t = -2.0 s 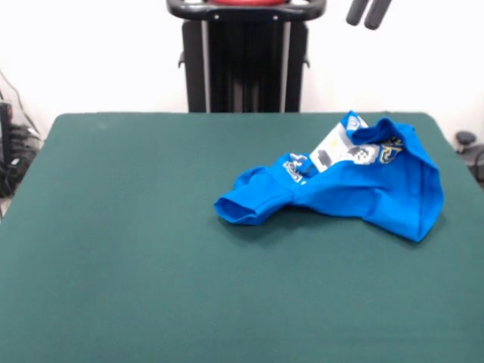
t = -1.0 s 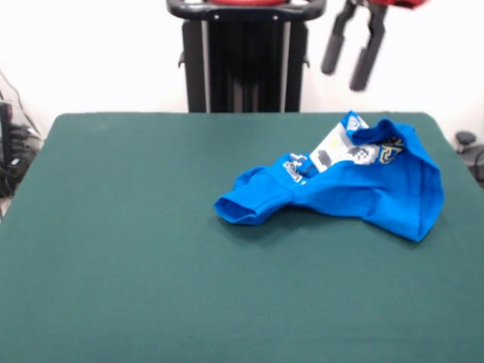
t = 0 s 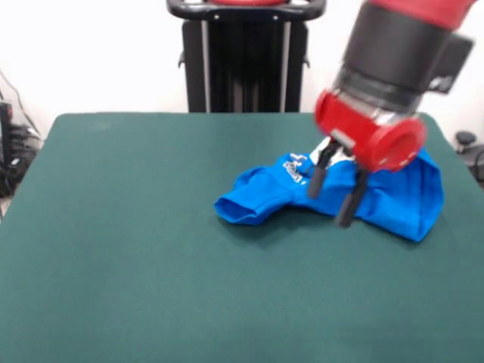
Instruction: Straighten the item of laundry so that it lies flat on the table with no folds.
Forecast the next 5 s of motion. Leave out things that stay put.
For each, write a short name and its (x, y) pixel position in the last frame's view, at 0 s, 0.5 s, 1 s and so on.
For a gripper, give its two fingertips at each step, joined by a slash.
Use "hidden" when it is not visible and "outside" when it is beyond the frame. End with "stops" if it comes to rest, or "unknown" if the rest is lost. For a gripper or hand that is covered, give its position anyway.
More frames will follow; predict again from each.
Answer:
gripper: (340, 224)/(317, 203) (290, 244)/(274, 221) (292, 248)/(278, 225) (301, 226)/(288, 205) (279, 208)/(266, 188) (272, 211)/(258, 192) (283, 212)/(268, 194) (283, 209)/(268, 191) (288, 216)/(272, 200) (284, 210)/(284, 210) (278, 208)/(278, 208)

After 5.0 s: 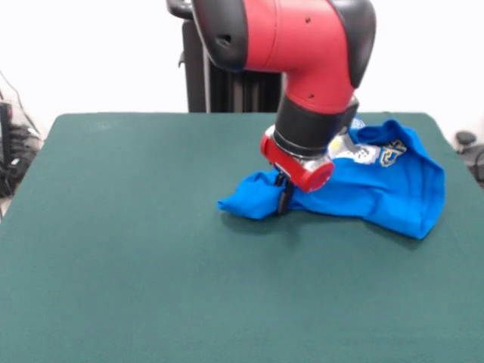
blue printed T-shirt: (350, 181) (305, 191) (238, 200) (189, 199) (184, 189) (212, 176) (236, 167) (282, 140) (355, 108) (343, 100) (310, 126)
gripper: (278, 208)/(278, 208) (250, 191)/(250, 191) (143, 178)/(143, 178) (97, 161)/(97, 161) (112, 137)/(112, 137) (180, 108)/(180, 108) (231, 94)/(231, 94) (299, 58)/(299, 58) (360, 11)/(360, 11) outside (293, 31)/(293, 31)

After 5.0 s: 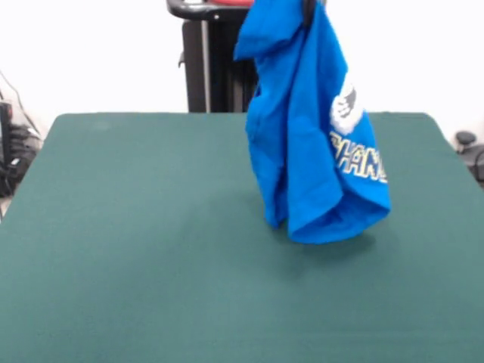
blue printed T-shirt: (312, 126) (294, 132) (293, 112) (293, 108) (283, 123) (264, 139) (254, 147) stops
gripper: (305, 21)/(305, 21) (276, 39)/(276, 39) (283, 2)/(283, 2) outside (257, 50)/(257, 50) (201, 105)/(201, 105) (166, 142)/(166, 142) (171, 163)/(156, 146) (168, 158)/(155, 141) (205, 171)/(191, 155) (237, 190)/(221, 175)

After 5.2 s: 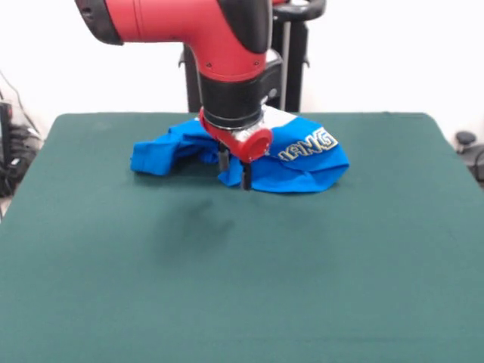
blue printed T-shirt: (253, 148) (253, 148) (253, 148) (253, 148) (253, 147) (255, 143) (259, 142) (259, 151) (246, 175) (225, 200) (223, 202)
gripper: (243, 188)/(227, 173) (237, 192)/(223, 177) (230, 195)/(217, 180) (233, 194)/(219, 180) (242, 180)/(228, 166) (257, 159)/(241, 145) (260, 158)/(260, 158) (259, 168)/(259, 168) (236, 203)/(236, 203) (213, 203)/(213, 203) (218, 205)/(218, 204)

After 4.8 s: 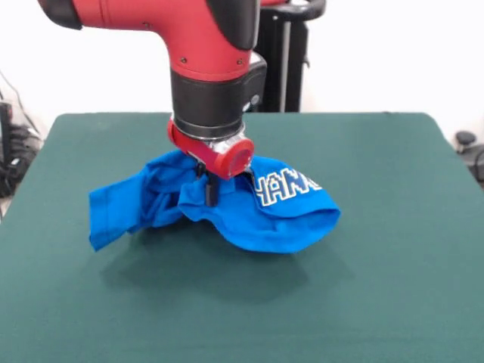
blue printed T-shirt: (216, 200) (242, 206) (260, 194) (250, 161) (203, 96) (201, 71) (234, 102) (264, 138) (269, 145) stops
gripper: (208, 203)/(208, 203) (229, 208)/(229, 208) (257, 197)/(257, 197) (260, 173)/(260, 173) (217, 99)/(217, 99) (194, 58)/(193, 58) (225, 88)/(225, 88) (259, 127)/(245, 114) (264, 148)/(247, 134) (260, 157)/(244, 143) (261, 145)/(244, 131)

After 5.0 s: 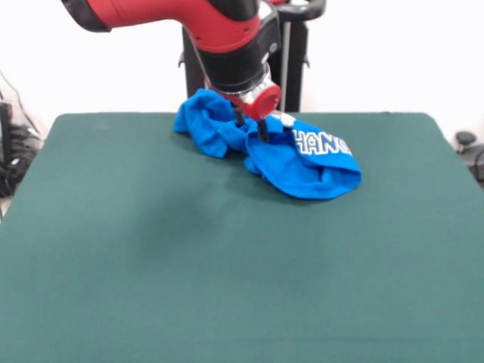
gripper: (262, 136)/(245, 123) (267, 137)/(249, 124) (270, 162)/(258, 154) (265, 157)/(265, 157) (270, 161)/(257, 152) (268, 160)/(252, 149) (267, 156)/(251, 145) (263, 156)/(247, 144) (257, 155)/(241, 143) (254, 155)/(238, 143) (242, 149)/(242, 149)

